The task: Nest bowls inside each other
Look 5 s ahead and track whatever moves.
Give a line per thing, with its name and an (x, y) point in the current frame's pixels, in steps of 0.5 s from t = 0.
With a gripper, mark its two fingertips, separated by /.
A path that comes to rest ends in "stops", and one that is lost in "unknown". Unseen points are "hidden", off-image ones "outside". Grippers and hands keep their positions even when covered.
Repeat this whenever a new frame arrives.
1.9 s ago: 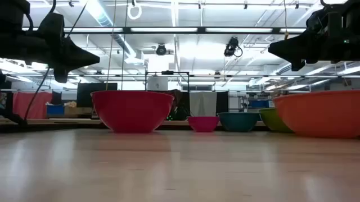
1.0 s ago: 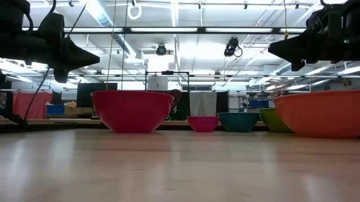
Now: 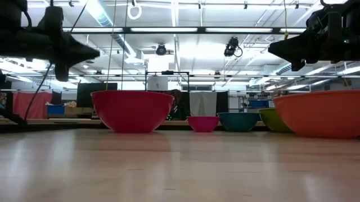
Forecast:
orange bowl: (328, 113) (328, 113) (328, 113) (328, 113) (328, 113) (328, 113) (328, 113) (312, 113) (292, 113) (288, 113) (288, 113)
robot's left gripper: (99, 52)/(99, 51) (97, 34)/(97, 32) (93, 24)/(93, 23) (92, 31)/(92, 30) (93, 30)/(93, 27) (90, 39)/(93, 25) (90, 39)/(93, 25) (90, 37)/(93, 22) stops
robot's right gripper: (270, 48)/(268, 51) (270, 49)/(268, 51) (267, 39)/(266, 44) (244, 10)/(244, 16) (236, 43)/(238, 47) (272, 76)/(278, 78) (287, 90)/(291, 90) (271, 103)/(274, 103) (260, 90)/(263, 91) (262, 92)/(263, 94) (266, 105)/(265, 106)

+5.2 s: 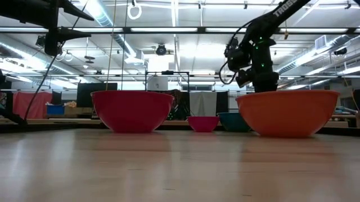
large red bowl: (132, 111) (132, 111) (132, 111) (132, 111) (132, 111) (132, 111) (132, 111) (132, 111) (136, 110) stops
orange bowl: (288, 113) (277, 109) (266, 91) (218, 63) (157, 52) (154, 56) (156, 59) (154, 60) (150, 72) (147, 91) hidden
robot's left gripper: (91, 35)/(94, 20) (95, 34)/(97, 19) (100, 39)/(103, 25) (100, 37)/(103, 25) (99, 32)/(105, 22) (115, 29)/(122, 23) (130, 41)/(139, 39) (136, 46)/(136, 46) (135, 46)/(135, 46) (133, 51)/(133, 51) (126, 70)/(126, 70)
robot's right gripper: (269, 110)/(268, 111) (271, 112)/(271, 112) (267, 97)/(267, 97) (222, 77)/(222, 78) (185, 67)/(185, 67) (181, 67)/(182, 67) (183, 66)/(184, 66) (180, 64)/(181, 65) (177, 62)/(181, 66) (177, 61)/(183, 67) (176, 66)/(182, 71)

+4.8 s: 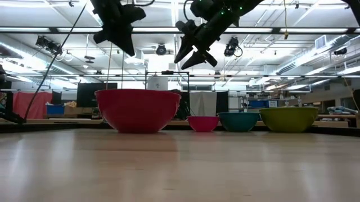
lime green bowl: (289, 119) (289, 119) (289, 119) (289, 119) (289, 119) (294, 118) (303, 118) (307, 118) (307, 118) (307, 118) (297, 117)
robot's left gripper: (133, 57)/(133, 57) (124, 82)/(124, 82) (129, 58)/(129, 58) (136, 54)/(136, 54) (143, 47)/(144, 45) (142, 49)/(146, 42) (142, 48)/(146, 41) (143, 47)/(147, 40) stops
robot's right gripper: (176, 63)/(182, 69) (173, 88)/(179, 92) (206, 69)/(211, 71) (265, 86)/(272, 87) (284, 104)/(289, 102) (294, 123)/(295, 119) (306, 114)/(306, 115) (285, 86)/(290, 89) (291, 102)/(296, 100) (293, 114)/(296, 110) (289, 120)/(292, 118)

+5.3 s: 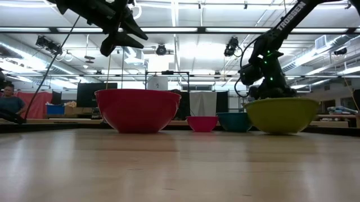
lime green bowl: (281, 115) (273, 117) (240, 103) (200, 77) (190, 68) (186, 67) (177, 66) (154, 73) (135, 90) (134, 101) hidden
robot's left gripper: (143, 47)/(147, 39) (143, 47)/(147, 40) (146, 52)/(154, 40) (156, 56)/(168, 48) (161, 65)/(172, 59) (162, 65)/(163, 64) (156, 65)/(156, 65) (129, 72)/(130, 72) (118, 79)/(119, 79) (120, 82)/(130, 82) (118, 76)/(126, 76)
robot's right gripper: (287, 119)/(288, 119) (286, 113)/(287, 113) (249, 98)/(250, 99) (217, 70)/(218, 71) (210, 66)/(211, 66) (206, 63)/(208, 64) (196, 57)/(204, 63) (189, 51)/(200, 59) (188, 49)/(197, 58) (200, 63)/(209, 70) (219, 87)/(227, 90)

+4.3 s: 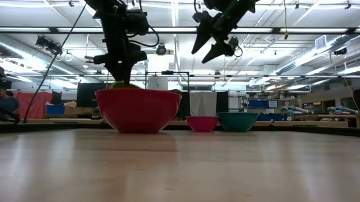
teal bowl: (237, 122) (237, 122) (237, 122) (237, 122) (237, 122) (237, 122) (238, 122) (238, 122) (224, 104) (196, 77) (181, 67)
robot's left gripper: (121, 84)/(127, 85) (121, 72)/(132, 71) (113, 94)/(119, 95) (119, 82)/(125, 80) (126, 70)/(134, 66) (137, 64)/(144, 58) (145, 56)/(152, 49) (145, 56)/(152, 49) (141, 59)/(149, 52) (147, 62)/(156, 55) (157, 65)/(165, 58)
robot's right gripper: (193, 54)/(202, 62) (216, 85)/(226, 88) (218, 86)/(227, 90) (220, 87)/(230, 90) (236, 93)/(245, 95) (252, 113)/(260, 113) (253, 117)/(258, 118) (254, 117)/(254, 117) (237, 96)/(237, 96) (209, 70)/(210, 70) (197, 63)/(198, 63)

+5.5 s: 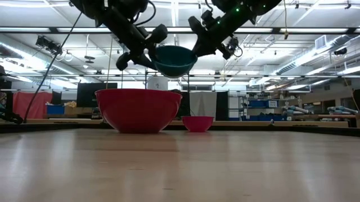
small pink bowl: (197, 124) (197, 124) (197, 124) (197, 124) (197, 124) (197, 124) (197, 124) (199, 123) (202, 122) (201, 112) (186, 68)
robot's left gripper: (159, 68)/(163, 65) (155, 71)/(155, 71) (136, 85)/(137, 85) (124, 93)/(126, 92) (118, 91)/(129, 89) (102, 90)/(109, 92) (123, 71)/(130, 70) (142, 64)/(149, 59) (142, 61)/(150, 53) (141, 62)/(149, 54) (147, 53)/(155, 48)
robot's right gripper: (190, 56)/(191, 57) (184, 53)/(190, 59) (186, 54)/(195, 65) (187, 57)/(197, 67) (191, 61)/(201, 71) (196, 67)/(206, 76) (198, 74)/(208, 82) (206, 109)/(217, 113) (211, 127)/(218, 129) (215, 116)/(216, 116) (195, 71)/(195, 71)

